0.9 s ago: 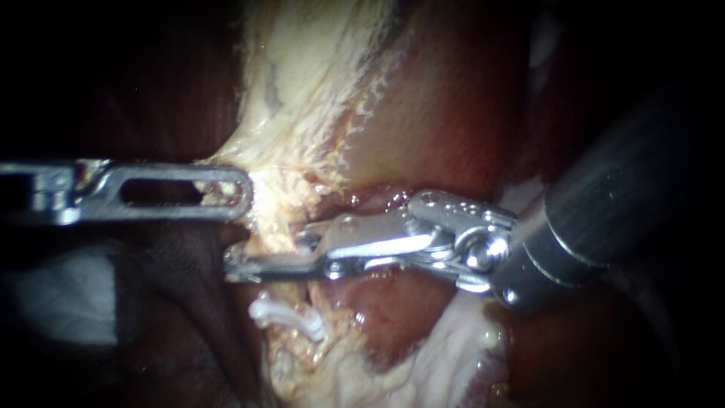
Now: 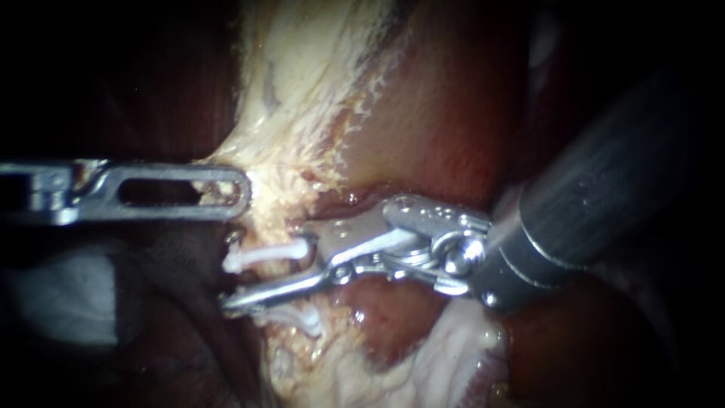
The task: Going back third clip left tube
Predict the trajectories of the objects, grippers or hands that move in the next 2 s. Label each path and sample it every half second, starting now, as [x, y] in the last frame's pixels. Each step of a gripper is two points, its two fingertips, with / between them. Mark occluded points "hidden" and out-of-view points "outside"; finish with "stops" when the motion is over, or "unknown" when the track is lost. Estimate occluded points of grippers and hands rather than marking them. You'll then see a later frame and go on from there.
white surgical clip: [266, 255] [265, 255] [263, 254] [276, 256] [309, 257]
pair of white surgical clips: [285, 314] [285, 313] [284, 313] [293, 315] [313, 318]
pale gallbladder with tubes: [299, 122] [299, 122] [299, 122] [306, 124] [329, 125]
left gripper: [249, 193]/[244, 188] [249, 193]/[243, 188] [248, 193]/[242, 188] [259, 197]/[254, 192] [303, 199]/[298, 194]
right gripper: [230, 238]/[222, 306] [287, 238]/[293, 310] [372, 226]/[386, 308] [451, 204]/[466, 296] [465, 199]/[481, 291]

